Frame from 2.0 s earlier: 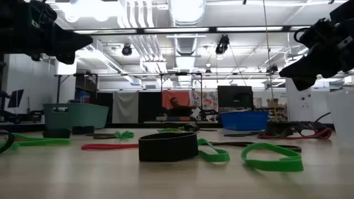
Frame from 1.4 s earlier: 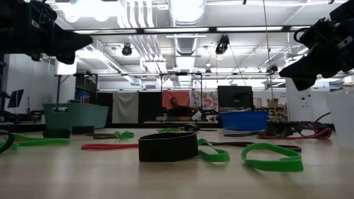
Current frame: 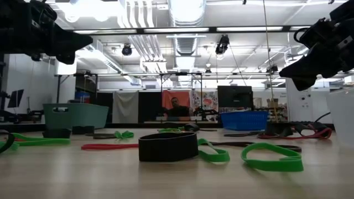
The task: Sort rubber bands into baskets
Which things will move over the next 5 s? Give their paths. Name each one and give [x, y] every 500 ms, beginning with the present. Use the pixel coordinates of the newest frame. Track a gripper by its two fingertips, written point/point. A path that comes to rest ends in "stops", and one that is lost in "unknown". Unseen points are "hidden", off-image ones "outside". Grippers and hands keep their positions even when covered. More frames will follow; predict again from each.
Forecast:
wide black rubber band: [83, 130] [83, 130] [83, 130] [83, 130] [83, 130] [83, 130] [83, 130] [89, 116] [95, 103] [101, 89] [95, 97]
robot's left gripper: [92, 41]/[92, 41] [92, 41]/[92, 41] [92, 41]/[92, 41] [92, 28]/[92, 28] [96, 35]/[96, 35] [85, 80]/[85, 80] [87, 104]/[87, 103] [84, 125]/[84, 126] [84, 136]/[84, 137] [106, 90]/[106, 90] [92, 87]/[92, 87]
robot's right gripper: [285, 79]/[284, 80] [285, 79]/[284, 80] [285, 79]/[284, 80] [285, 79]/[284, 80] [275, 48]/[274, 49] [272, 19]/[271, 21] [273, 10]/[273, 12] [266, 9]/[265, 10] [260, 19]/[260, 19] [260, 18]/[260, 19] [260, 13]/[259, 13]

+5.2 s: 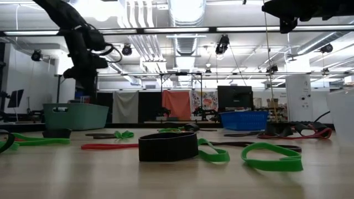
green rubber band: [170, 130] [170, 130] [170, 130] [170, 130] [170, 130] [170, 130] [170, 130] [170, 130] [176, 107] [192, 60] hidden
robot's left gripper: [91, 95]/[91, 95] [90, 97]/[91, 97] [95, 89]/[97, 89] [123, 45]/[122, 43] [121, 46]/[120, 45] [124, 47]/[123, 46] [126, 37]/[124, 36] [124, 44]/[123, 44] [125, 50]/[125, 50] [128, 43]/[128, 43] [137, 38]/[137, 38]
robot's right gripper: [260, 13]/[259, 14] [260, 14]/[259, 15] [260, 14]/[259, 15] [241, 23]/[241, 24] [203, 49]/[203, 50] [172, 86]/[172, 86] [165, 125]/[168, 122] [166, 139]/[167, 138] [167, 125]/[167, 125] [206, 43]/[206, 43] outside

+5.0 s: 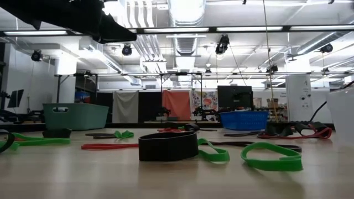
thin black rubber band: [243, 134] [243, 134] [243, 134] [243, 134] [243, 134] [243, 134] [227, 117] [208, 97] [198, 80] [226, 78] [235, 101]
robot's left gripper: [137, 38]/[137, 38] [143, 42]/[144, 41] [143, 42]/[144, 41] [143, 43]/[143, 42] [129, 55]/[130, 55] [121, 53]/[122, 53] [122, 54]/[122, 53] [124, 49]/[124, 48] [128, 41]/[128, 41] [128, 43]/[128, 42] [128, 44]/[128, 44]
robot's right gripper: outside outside outside [306, 70]/[308, 75] [248, 99]/[247, 99] [247, 135]/[245, 133] [243, 145]/[242, 145] [206, 106]/[206, 106] [200, 44]/[200, 44] [224, 56]/[224, 56] [232, 79]/[232, 79]

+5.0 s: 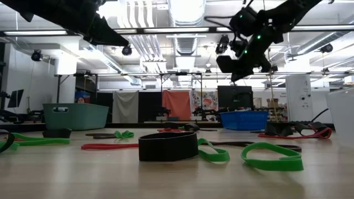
wide black rubber band: [279, 129] [279, 129] [279, 129] [279, 129] [279, 129] [279, 129] [269, 119] [233, 91] [184, 54] [164, 39] [162, 45]
robot's left gripper: [128, 44]/[128, 44] [127, 46]/[127, 45] [127, 47]/[127, 47] [124, 51]/[125, 51] [125, 51]/[125, 51] [125, 51]/[125, 51] [125, 51]/[125, 51] [125, 50]/[125, 50] [128, 45]/[128, 44] [128, 23]/[127, 22] [140, 39]/[138, 37]
robot's right gripper: [232, 79]/[232, 79] [230, 89]/[231, 89] [220, 85]/[226, 84] [218, 89]/[221, 92] [273, 107]/[273, 108] [277, 127]/[277, 126] [274, 125]/[274, 125] [229, 91]/[229, 91] [169, 27]/[169, 27] [165, 45]/[165, 45] [163, 50]/[163, 50]

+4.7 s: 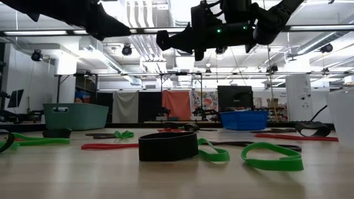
wide black rubber band: [163, 40] [161, 48] [161, 46] [160, 43] [159, 43] [158, 44] [153, 49] [126, 65] [94, 83] [82, 96] hidden
robot's left gripper: [130, 33]/[130, 31] [145, 43]/[144, 41] [153, 38]/[153, 38] [157, 40]/[159, 40] [157, 41]/[158, 41] [157, 40]/[157, 40] [154, 46]/[154, 46] [130, 55]/[130, 55] [96, 82]/[96, 82] [84, 97]/[84, 98] [86, 89]/[90, 93]
robot's right gripper: [165, 42]/[165, 42] [163, 49]/[163, 49] [162, 40]/[162, 40] [162, 42]/[162, 42] [162, 43]/[162, 44] [162, 46]/[163, 47] [166, 47]/[170, 53] [194, 65]/[198, 71] [190, 67]/[195, 73] stops

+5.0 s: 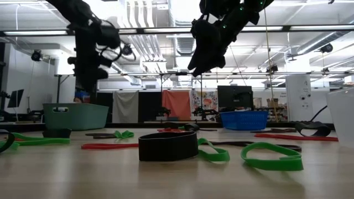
thin dark brown rubber band: [205, 130] [205, 130] [205, 130] [205, 130] [205, 130] [205, 130] [204, 126] [202, 105] [219, 83] [233, 99] hidden
robot's left gripper: [86, 89]/[90, 93] [114, 69]/[117, 67] [110, 80]/[113, 78] [120, 77]/[124, 76] [123, 77]/[127, 75] [124, 79]/[127, 77] [125, 78]/[128, 76] [126, 76]/[129, 74] [127, 75]/[130, 73] [129, 74]/[133, 71] [132, 72]/[135, 69]
robot's right gripper: [190, 68]/[194, 74] [196, 76]/[202, 78] [198, 77]/[205, 80] [220, 88]/[229, 90] [204, 105]/[209, 106] [211, 129]/[212, 128] [210, 135]/[210, 135] [203, 95]/[203, 95] [230, 75]/[230, 75] [245, 93]/[246, 93] [242, 94]/[247, 90]

